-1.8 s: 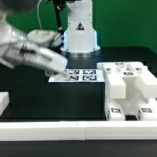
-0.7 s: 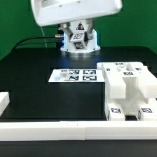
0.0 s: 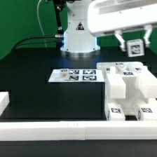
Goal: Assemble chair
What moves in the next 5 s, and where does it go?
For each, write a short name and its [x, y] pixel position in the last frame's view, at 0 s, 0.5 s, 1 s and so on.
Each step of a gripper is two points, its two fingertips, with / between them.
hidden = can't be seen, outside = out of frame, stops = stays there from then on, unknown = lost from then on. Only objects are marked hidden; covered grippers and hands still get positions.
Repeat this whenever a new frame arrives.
white tagged cube nut: [135, 48] [132, 49] [142, 51] [147, 53] [144, 60] [144, 63] [143, 63] stops
gripper: [115, 44]/[128, 43] [126, 49]/[139, 48] [135, 51]/[148, 50] [140, 53]/[153, 52] [139, 60]/[151, 60] [137, 62]/[150, 62] [137, 63]/[150, 63] [131, 63]/[155, 63] [130, 58]/outside [131, 53]/outside [128, 54]/outside

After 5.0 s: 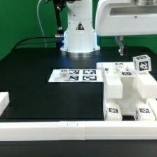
white tagged cube nut: [142, 64] [142, 64] [143, 64] [144, 64] [144, 65] [144, 65] [144, 65] [145, 65] [144, 65] [144, 65] [147, 65]
white chair assembly: [128, 90] [128, 90] [128, 90] [129, 91] [129, 91] [129, 91] [129, 91] [129, 91] [129, 91] [129, 91] [132, 91]
gripper: [128, 54]/outside [130, 62]/outside [138, 61]/[151, 62] [139, 60]/[151, 63] [139, 61]/[148, 64] [135, 59]/[153, 65] [135, 63]/outside [132, 65]/outside [138, 64]/[151, 64] [139, 63]/[151, 65] [145, 63]/[152, 66]

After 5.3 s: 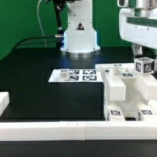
gripper: [143, 63]/[155, 68] [132, 65]/outside [130, 66]/outside [138, 66]/[152, 67] [142, 65]/[151, 68] [142, 65]/[151, 69] [134, 66]/outside [130, 69]/outside [138, 69]/[151, 70] [143, 68]/[151, 71] [145, 69]/[152, 72]

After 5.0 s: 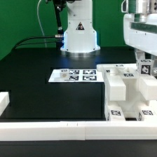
gripper: [145, 69]/[152, 72] [138, 67]/outside [134, 68]/outside [141, 69]/[153, 71] [145, 68]/[151, 71] [144, 68]/[152, 73] [136, 68]/outside [129, 70]/outside [137, 71]/outside [141, 71]/[152, 73] [144, 70]/[147, 73]

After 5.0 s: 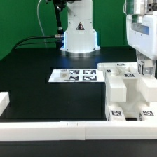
gripper: [144, 70]/[147, 73] [145, 70]/[145, 73] [145, 69]/[145, 75] [137, 54]/[139, 58] [133, 57]/[136, 62] [108, 54]/[122, 57] [90, 58]/[112, 59] [76, 63]/[99, 63] [61, 66]/[84, 65] [59, 67]/[81, 66] [52, 72]/[73, 71]

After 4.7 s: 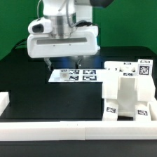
white tagged cube nut: [65, 74] [65, 74] [64, 74] [61, 74] [56, 73] [61, 78] [60, 82] [52, 84] [45, 82] [45, 84] [45, 84]
gripper: [54, 70]/[75, 68] [52, 72]/[72, 71] [52, 73]/[72, 73] [57, 73]/[65, 72] [50, 73]/[58, 71] [54, 77]/[61, 75] [58, 81]/[62, 77] [51, 85]/[49, 80] [46, 84]/[41, 80] [47, 87]/[37, 78] [46, 86]/[47, 74]

